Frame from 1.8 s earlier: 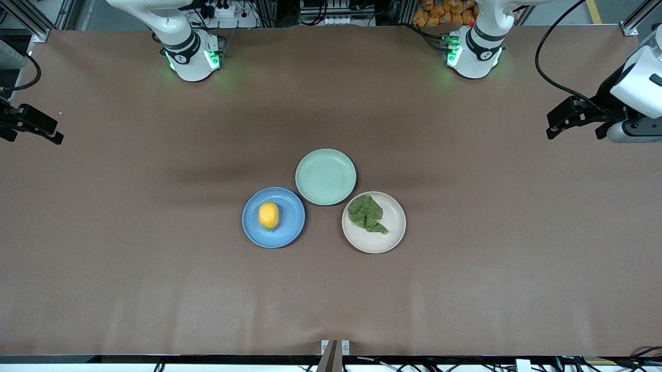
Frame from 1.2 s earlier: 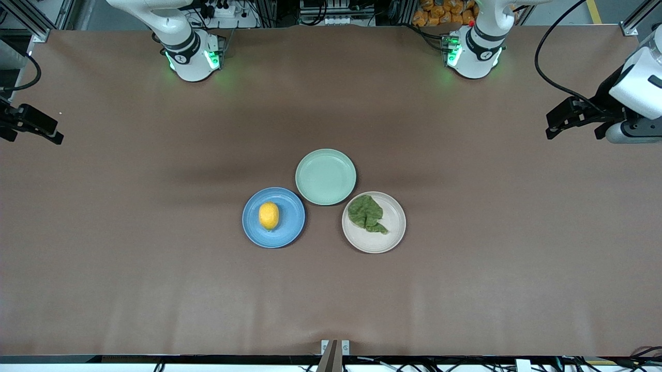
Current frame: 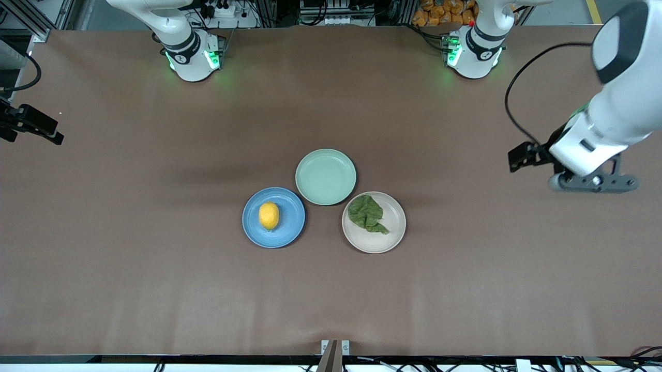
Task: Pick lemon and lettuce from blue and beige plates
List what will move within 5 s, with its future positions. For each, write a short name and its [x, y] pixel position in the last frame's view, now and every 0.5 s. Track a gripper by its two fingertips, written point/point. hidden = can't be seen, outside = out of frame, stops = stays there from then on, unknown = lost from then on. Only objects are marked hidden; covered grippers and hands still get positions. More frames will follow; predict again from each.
robot's left gripper: [512, 170]/[552, 172] [481, 200]/[518, 202] [457, 211]/[492, 211] [427, 215]/[460, 212] [397, 223]/[427, 220] [372, 225]/[401, 223] [357, 225]/[385, 225] [349, 219]/[377, 220] [354, 217]/[381, 217] [356, 215]/[383, 216] [364, 216]/[378, 216]
robot's right gripper: [17, 138]/[60, 141] [18, 138]/[61, 141] [18, 139]/[61, 141] [18, 139]/[61, 141] [19, 139]/[62, 141] [19, 139]/[62, 141] [20, 140]/[63, 142] [50, 158]/[89, 161] [103, 179]/[138, 178] [158, 196]/[190, 196] [205, 205]/[236, 205]

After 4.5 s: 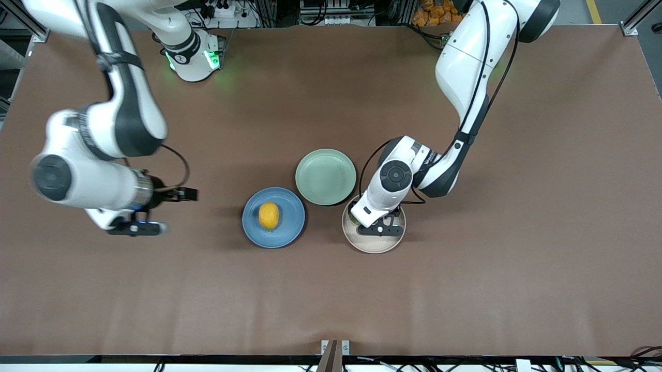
yellow lemon: [269, 215] [269, 215] [269, 215] [269, 215] [269, 215] [266, 214] [261, 214] [256, 213] [224, 209] [182, 209] [158, 210]
green lettuce leaf: [367, 214] [367, 214] hidden hidden [424, 213] [441, 213] [464, 213] [487, 214] [473, 212] stops
robot's left gripper: [357, 215]/[383, 216] [365, 216]/[377, 216] [377, 212]/[377, 212] [390, 209]/[391, 209] [418, 212]/[419, 211] [454, 214]/[455, 214] [480, 215]/[481, 215] [494, 212]/[495, 212] [483, 207]/[498, 207] [474, 204]/[506, 202] [479, 181]/[510, 178]
robot's right gripper: [163, 197]/[194, 197] [207, 205]/[238, 206] [232, 209]/[261, 210] [245, 213]/[273, 215] [252, 216]/[279, 217] [260, 217]/[283, 218] [264, 217]/[281, 217] [253, 214]/[271, 214] [218, 212]/[237, 210] [171, 211]/[191, 207] [150, 213]/[170, 207]

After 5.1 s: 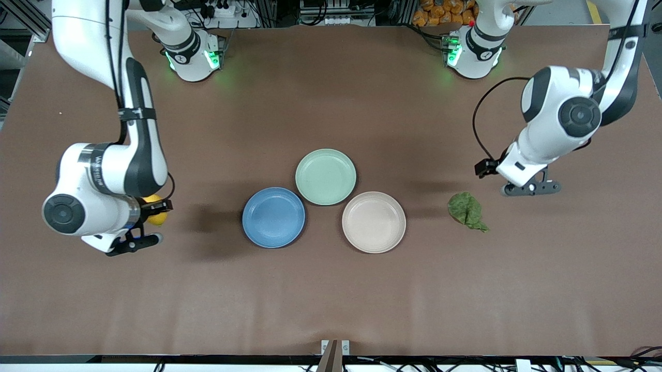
robot's left gripper: [481, 177]/[512, 174] [490, 179]/[523, 177] [509, 172]/[547, 170] [524, 149]/[566, 148] [528, 134]/[571, 134] [529, 129]/[573, 130] stops
robot's right gripper: [147, 213]/[167, 208] [136, 218]/[154, 213] [146, 210]/[164, 206] [151, 207]/[169, 204] [154, 210]/[170, 206] [150, 211]/[175, 206] [140, 208]/[167, 200] [113, 204]/[142, 196] [87, 200]/[118, 192] [69, 184]/[102, 179] [64, 170]/[99, 164]

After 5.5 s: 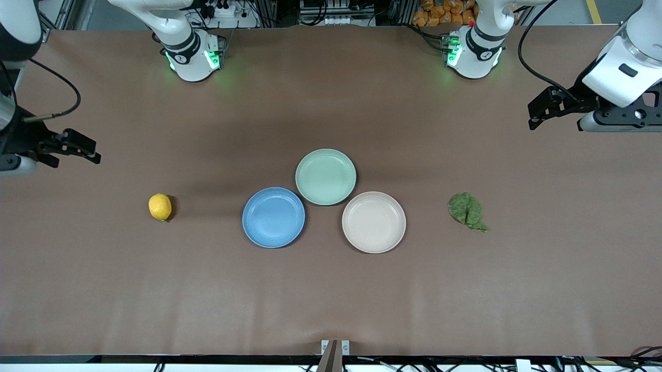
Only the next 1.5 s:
robot's right gripper: [59, 164]/[98, 160] [37, 149]/[79, 146] [29, 140]/[71, 140] [29, 135]/[71, 136]

